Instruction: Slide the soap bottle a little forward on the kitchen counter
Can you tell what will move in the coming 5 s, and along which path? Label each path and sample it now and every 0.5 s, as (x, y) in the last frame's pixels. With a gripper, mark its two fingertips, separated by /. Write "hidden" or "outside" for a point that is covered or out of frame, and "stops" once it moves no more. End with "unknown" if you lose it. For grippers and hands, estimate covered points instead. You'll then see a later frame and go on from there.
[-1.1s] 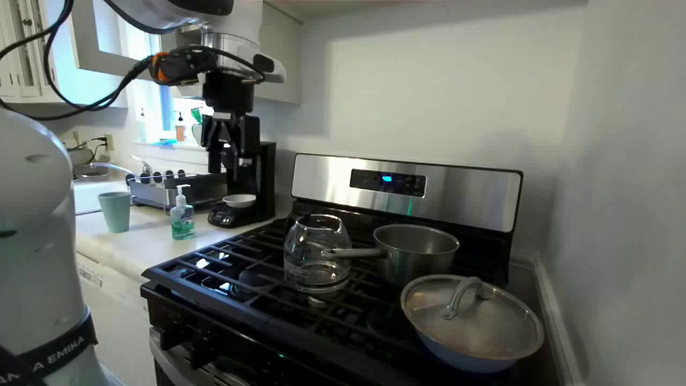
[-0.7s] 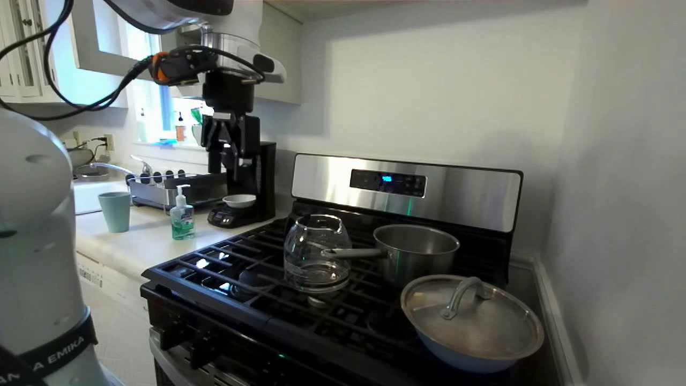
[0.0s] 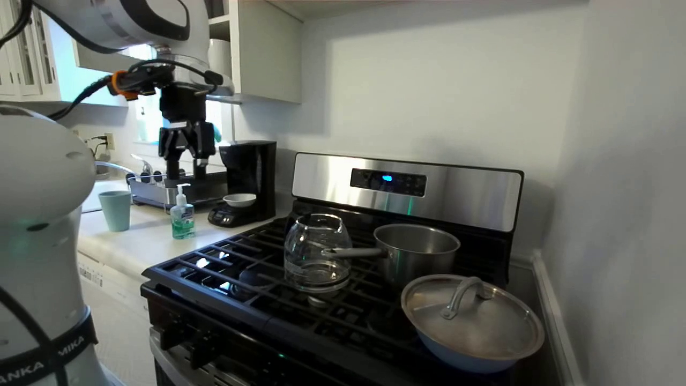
gripper: (202, 179)/(178, 180) (170, 189)/(147, 189) (160, 193)/(141, 190) (162, 194)/(142, 190) (163, 194)/(143, 191) (162, 203)/(141, 200) (165, 215)/(144, 213) (176, 220)/(156, 218) (184, 222)/(165, 219) (183, 227)/(170, 224) (180, 225)/(173, 224)

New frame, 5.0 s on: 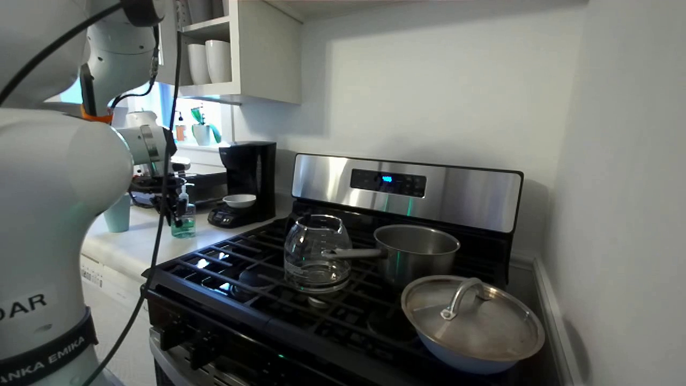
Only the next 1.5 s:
gripper: (180, 225)/(173, 224) (184, 224)/(173, 222) (181, 222)/(163, 219) (170, 200)/(152, 201)

